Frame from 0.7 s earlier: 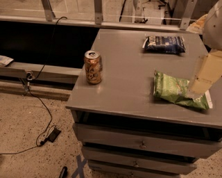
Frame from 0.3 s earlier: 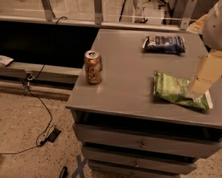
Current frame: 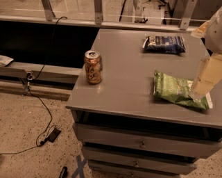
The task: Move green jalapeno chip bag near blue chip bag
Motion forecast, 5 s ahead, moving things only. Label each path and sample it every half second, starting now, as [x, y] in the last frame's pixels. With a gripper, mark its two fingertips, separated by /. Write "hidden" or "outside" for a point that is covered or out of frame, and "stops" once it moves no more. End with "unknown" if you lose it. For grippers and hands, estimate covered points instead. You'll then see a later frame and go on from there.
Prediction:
green jalapeno chip bag: [181, 90] [181, 90] [181, 90] [181, 91] [181, 91] [184, 86] [195, 72] [210, 54] [204, 46] [185, 41] [168, 38]
robot gripper: [194, 97]/[192, 34] [195, 102]/[196, 49] [189, 106]/[191, 66] [181, 107]/[184, 82] [181, 104]/[182, 89] [186, 93]/[187, 85] [198, 79]/[199, 72] [213, 62]/[214, 55] [207, 54]/[208, 47] [189, 48]/[190, 42] [173, 43]/[174, 38]

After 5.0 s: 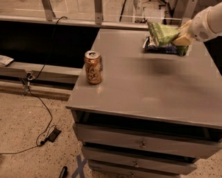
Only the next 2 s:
green jalapeno chip bag: [168, 38] [165, 41] [164, 44] [163, 49] [163, 53]
robot gripper: [173, 43]/[174, 38] [169, 45]/[170, 39] [171, 51]/[176, 38] [176, 60]/[185, 35] [180, 68]/[195, 31]

